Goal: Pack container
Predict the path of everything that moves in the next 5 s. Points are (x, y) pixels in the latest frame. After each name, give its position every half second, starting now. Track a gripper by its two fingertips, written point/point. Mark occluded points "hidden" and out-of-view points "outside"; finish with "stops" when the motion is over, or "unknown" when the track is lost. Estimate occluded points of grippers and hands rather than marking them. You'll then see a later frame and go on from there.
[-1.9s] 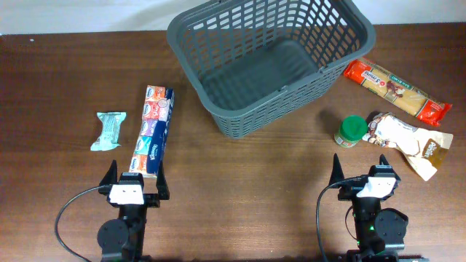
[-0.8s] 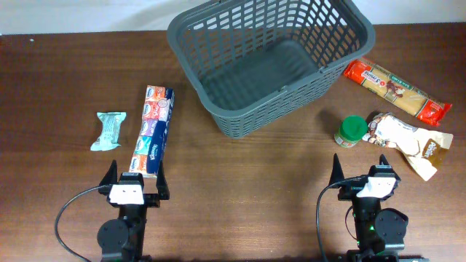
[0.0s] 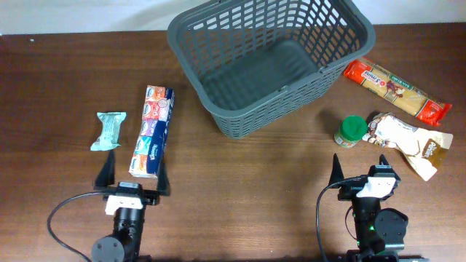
robot's left gripper: (119, 150)/(163, 157) (145, 151)/(185, 171) (163, 153)/(199, 188) (189, 178)/(212, 232) (169, 132)/(193, 153) (198, 123)/(218, 148) (249, 119)/(287, 137) (262, 146)/(299, 166) (273, 142)/(297, 155) (283, 146)/(283, 146) (291, 136)/(291, 136)
robot's right gripper: (339, 156)/(378, 156) (338, 153)/(377, 148) (335, 126)/(376, 109) (306, 126)/(331, 113) (392, 89)/(445, 80) (386, 65)/(438, 67) (357, 43)/(402, 45) (355, 20)/(400, 12) (376, 7)/(416, 5) (377, 0)/(377, 0) (374, 3)/(374, 3)

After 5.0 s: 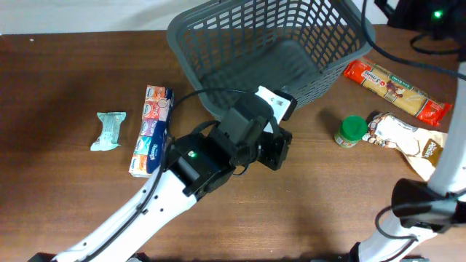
grey plastic basket: (269, 63) (269, 63) (269, 61) (269, 59) (268, 56) (268, 54) (272, 52) (277, 51) (279, 51) stops
robot's left gripper: (291, 136)/(291, 136) (288, 136)/(288, 136) (270, 127)/(270, 127) (253, 118)/(253, 118) (240, 110)/(240, 110) (235, 107)/(235, 107) (214, 97)/(214, 97) (211, 91)/(211, 91) (212, 89)/(212, 89) (203, 86)/(203, 86) (200, 85)/(200, 85)
robot's right gripper: (374, 3)/(374, 3) (340, 35)/(340, 35) (358, 44)/(358, 44) (357, 48)/(357, 48) (354, 49)/(354, 49) (341, 52)/(341, 52) (341, 55)/(341, 55) (342, 59)/(342, 59) (320, 62)/(320, 62) (315, 63)/(315, 63) (311, 64)/(311, 64)

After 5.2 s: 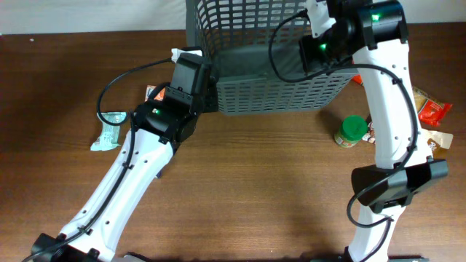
grey plastic basket: (281, 50) (281, 50) (281, 50) (281, 50) (281, 50) (281, 50) (278, 50) (269, 50) (261, 50) (256, 50) (256, 50)
robot's left gripper: (200, 85)/(200, 85) (199, 87)/(199, 87) (214, 95)/(214, 95) (227, 101)/(227, 101) (233, 107)/(233, 107) (235, 108)/(235, 108) (235, 108)/(235, 108) (234, 108)/(234, 108) (229, 106)/(235, 107) (224, 104)/(233, 105) (210, 97)/(215, 97)
robot's right gripper: (306, 57)/(306, 57) (310, 32)/(312, 31) (418, 26)/(418, 26) (411, 49)/(411, 49) (393, 46)/(393, 46) (374, 47)/(374, 47) (372, 45)/(372, 45) (358, 45)/(358, 45) (353, 40)/(374, 40) (364, 12)/(395, 10) (372, 17)/(385, 16)

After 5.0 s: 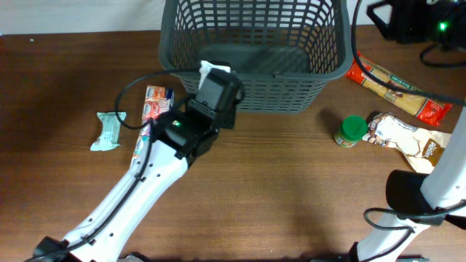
robot's left gripper: (212, 98)/(218, 98) (206, 95)/(209, 95) (206, 95)/(209, 96) (198, 98)/(201, 98) (159, 98)/(169, 97) (59, 116)/(91, 102) (34, 128)/(75, 103) stops
robot's right gripper: (371, 14)/(390, 12) (318, 35)/(321, 35) (312, 46)/(312, 46) (324, 63)/(324, 63) (379, 97)/(384, 98) (420, 90)/(454, 101) (390, 94)/(433, 106) (364, 104)/(400, 113) (347, 123)/(379, 133) (346, 131)/(379, 138) (336, 129)/(369, 131)

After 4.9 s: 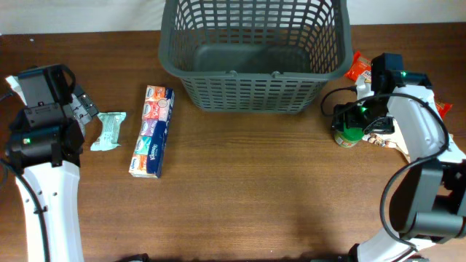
green-lidded jar: (351, 131) (351, 131) (351, 131) (351, 132) (351, 133) (351, 135) (391, 93) (370, 40) (304, 29) (288, 57) (299, 63)
robot's right gripper: (336, 129)/(369, 131) (336, 129)/(369, 131) (335, 132)/(366, 133) (335, 131)/(366, 132) (343, 133)/(357, 133) (346, 134)/(360, 135) (402, 91)/(418, 95) (366, 30)/(385, 30) (288, 31)/(306, 26) (279, 54)/(293, 51) (293, 58)/(307, 56)

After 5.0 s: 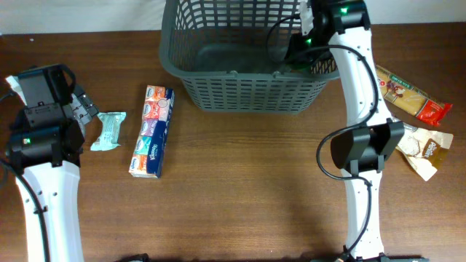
green-lidded jar: (299, 63) (295, 63) (293, 66) (290, 72) stops
robot's right gripper: (293, 58)/(307, 56) (289, 60)/(303, 58) (288, 60)/(301, 58) (285, 71)/(302, 68) (278, 71)/(304, 67) (277, 28)/(309, 24) (409, 6)/(462, 16) (457, 57)/outside (456, 102)/outside (437, 124)/(436, 155) (419, 126)/(418, 156)

